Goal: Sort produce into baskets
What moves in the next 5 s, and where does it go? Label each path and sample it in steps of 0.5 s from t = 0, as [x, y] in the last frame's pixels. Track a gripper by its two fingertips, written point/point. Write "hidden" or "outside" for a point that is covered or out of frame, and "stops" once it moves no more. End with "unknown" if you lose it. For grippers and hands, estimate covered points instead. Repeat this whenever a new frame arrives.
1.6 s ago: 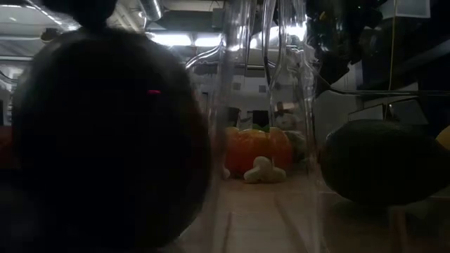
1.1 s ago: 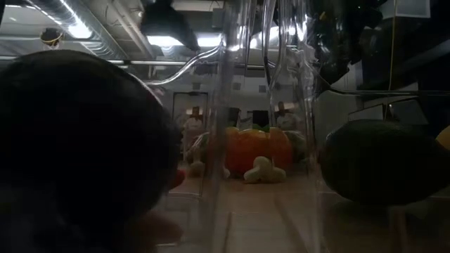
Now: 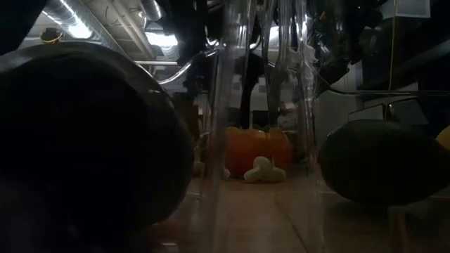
round green vegetable: [210, 148] [222, 125] [235, 102] [227, 71] [175, 34] [100, 2] [91, 132] [95, 139] stops
left gripper: [190, 132]/[245, 131] [199, 126]/[244, 125] [207, 119]/[244, 120] [200, 92]/[237, 93] [151, 46]/[197, 48] outside [88, 6]/[116, 22] [124, 25]/[157, 39] [160, 41]/[193, 57] [170, 62]/[200, 76] [170, 83]/[198, 93]

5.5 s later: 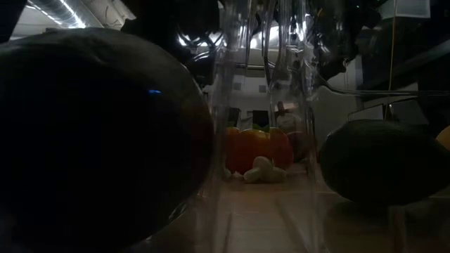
left gripper: [176, 95]/[204, 98] [176, 95]/[204, 98] [176, 95]/[204, 98] [176, 95]/[204, 98] [177, 98]/[206, 101] [181, 110]/[211, 114] [183, 126]/[214, 130] [183, 134]/[214, 137] [183, 134]/[214, 138] [184, 137]/[215, 140] [189, 141]/[219, 144]

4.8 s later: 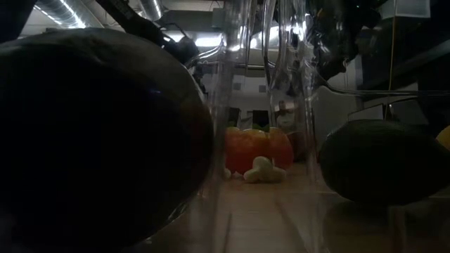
left gripper: [186, 141]/[217, 143] [193, 142]/[224, 144] [194, 142]/[224, 144] [195, 142]/[225, 144] [196, 142]/[225, 144] [198, 142]/[226, 144] [200, 142]/[226, 144] [202, 144]/[226, 146] [204, 144]/[226, 146] [206, 133]/[229, 136] [209, 120]/[232, 122]
right gripper: [312, 91]/[307, 84] [312, 91]/[307, 84] [312, 91]/[307, 84] [312, 91]/[307, 84] [312, 91]/[306, 84] [310, 91]/[303, 84] [308, 90]/[301, 84] [294, 93]/[285, 90] [286, 99]/[278, 95] [277, 107]/[267, 100] [267, 116]/[255, 106]

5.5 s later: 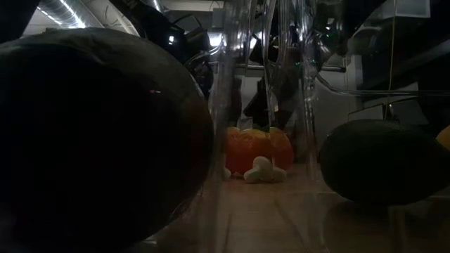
red bell pepper: [228, 104] [229, 93] [229, 93] [229, 93] [229, 96] hidden hidden hidden hidden hidden hidden
left gripper: [212, 107]/[235, 109] [214, 97]/[236, 99] [214, 97]/[236, 99] [214, 97]/[236, 99] [213, 99]/[235, 102] [205, 101]/[229, 103] [193, 102]/[220, 105] [183, 100]/[211, 103] [177, 96]/[205, 99] stops
right gripper: [257, 125]/[243, 112] [241, 110]/[240, 105] [242, 111]/[240, 106] [242, 112]/[240, 107] [242, 112]/[240, 107] [242, 112]/[240, 104] [242, 112]/[239, 100] [241, 124]/[238, 110] [242, 139]/[242, 127] [242, 143]/[243, 131] [244, 143]/[247, 133]

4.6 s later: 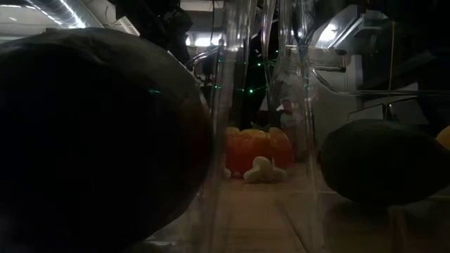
red bell pepper: hidden hidden [256, 110] [271, 63] [354, 32] [374, 22] [366, 24] [364, 27] [376, 55] [410, 119] [423, 145]
dark green avocado: [385, 162] [385, 162] [385, 162] [385, 162] [385, 162] [385, 162] [385, 162] [385, 162] [379, 163] [366, 163] [361, 164]
left gripper: [176, 95]/[204, 98] [174, 93]/[202, 96] [165, 79]/[193, 83] [158, 66]/[184, 71] [160, 61]/[186, 67] [161, 58]/[188, 64] stops
right gripper: [242, 143]/[243, 131] [245, 143]/[247, 134] [250, 112]/[258, 106] [269, 62]/[279, 59] [368, 29]/[344, 25] [396, 19]/[359, 15] [390, 21]/[352, 17] [386, 25]/[348, 20] [367, 31]/[328, 32] [321, 41]/[285, 54] [277, 80]/[248, 84]

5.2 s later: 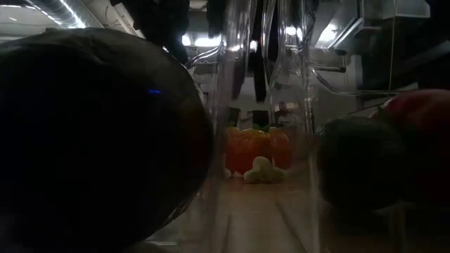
orange tomato: [255, 152] [255, 152] [255, 152] [256, 152] [261, 153] [261, 153] [263, 153] [268, 148] [282, 125] [295, 103] [366, 43]
right gripper: [261, 103]/[236, 98] [260, 128]/[237, 126] [257, 131]/[241, 128] [255, 138]/[244, 132] [259, 147]/[247, 139] [259, 147]/[248, 139] [261, 147]/[251, 139] [268, 142]/[257, 135] [286, 119]/[271, 114] [304, 95]/[285, 93] [371, 15]/[340, 34]

